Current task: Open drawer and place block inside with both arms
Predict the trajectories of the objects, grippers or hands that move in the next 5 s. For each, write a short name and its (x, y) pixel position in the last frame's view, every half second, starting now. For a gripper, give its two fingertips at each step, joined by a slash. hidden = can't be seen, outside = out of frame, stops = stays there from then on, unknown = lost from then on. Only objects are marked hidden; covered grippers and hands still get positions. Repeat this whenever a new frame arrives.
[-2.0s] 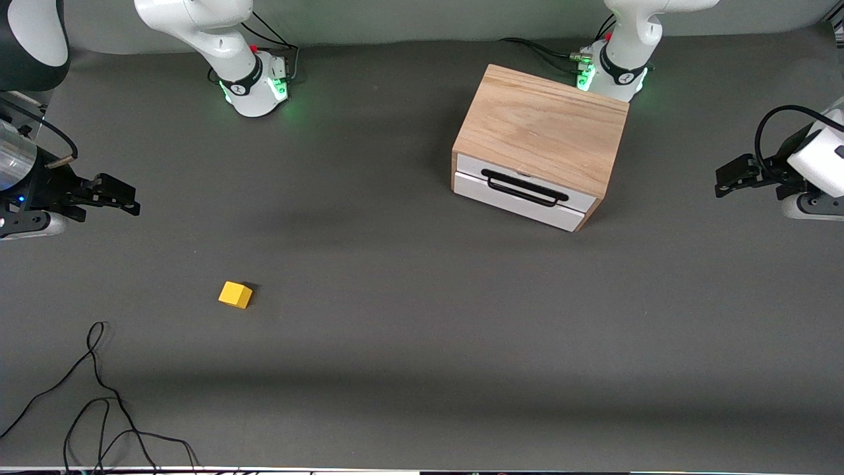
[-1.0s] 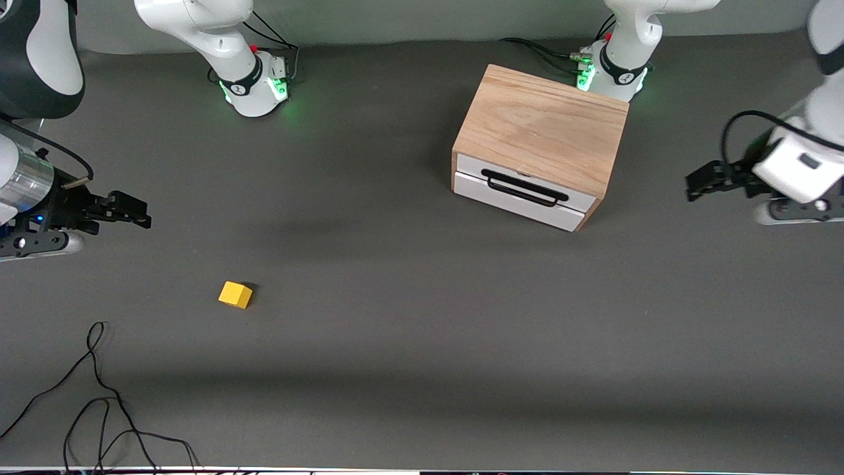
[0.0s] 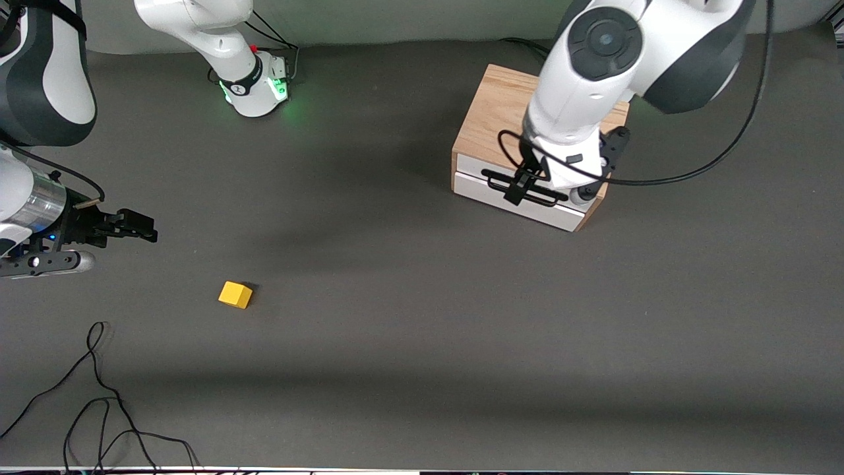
robot's left gripper: (516, 195)/(541, 156) (507, 201)/(523, 159) (512, 193)/(529, 150) (506, 215)/(521, 177) (507, 222)/(522, 186) (510, 221)/(524, 186) (509, 222)/(523, 187) (508, 224)/(522, 189) (506, 228)/(520, 195) (504, 235)/(518, 202) (501, 247)/(515, 213)
robot's right gripper: (107, 242)/(154, 237) (114, 245)/(159, 240) (117, 248)/(162, 243) (120, 251)/(165, 246) (121, 252)/(166, 247) (123, 256)/(167, 251) (134, 270)/(177, 266) (142, 278)/(184, 273) (150, 289)/(191, 284) (180, 303)/(217, 300) (196, 304)/(230, 302)

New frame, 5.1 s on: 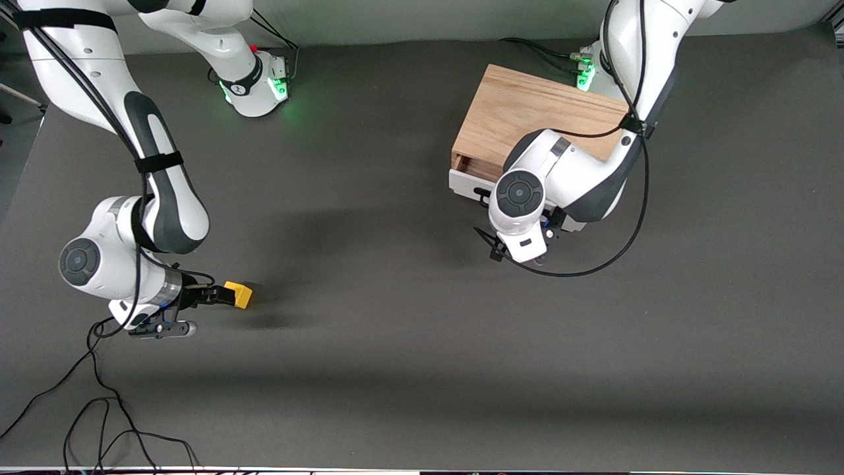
yellow block: (236, 294) (236, 294) (236, 294) (236, 294) (236, 294) (234, 296) (226, 293) (229, 273) (298, 244) (388, 223) (477, 202)
white-fronted wooden drawer: (530, 168) (525, 183) (521, 195) (518, 204) (516, 211) stops
robot's left gripper: (500, 249)/(514, 215) (494, 267)/(508, 233) (490, 280)/(505, 245) (485, 294)/(500, 259) (484, 297)/(499, 262) (482, 299)/(498, 265) (486, 298)/(502, 263) (500, 295)/(520, 258) (571, 275)/(608, 244) (684, 241)/(732, 220) (736, 215)/(789, 203)
robot's right gripper: (197, 303)/(232, 301) (209, 300)/(242, 299) (219, 300)/(251, 301) (220, 300)/(250, 301) (225, 301)/(248, 302) (226, 305)/(245, 306) (215, 305)/(236, 304) (202, 287)/(226, 286) (301, 246)/(326, 249) (421, 217)/(447, 220) (476, 206)/(500, 207)

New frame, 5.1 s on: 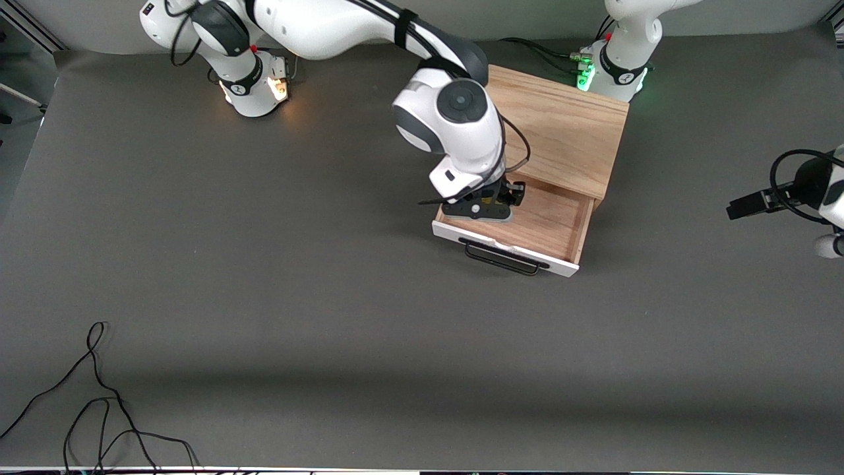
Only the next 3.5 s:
robot's left gripper: (732, 213)/(785, 201) (728, 206)/(783, 199) (721, 199)/(777, 195) (716, 198)/(772, 196) stops
robot's right gripper: (482, 207)/(505, 209) (482, 212)/(504, 215) (480, 204)/(514, 209) (466, 204)/(506, 211) (349, 230)/(396, 239) (216, 237)/(263, 244) (112, 231)/(160, 232) (101, 222)/(148, 219)

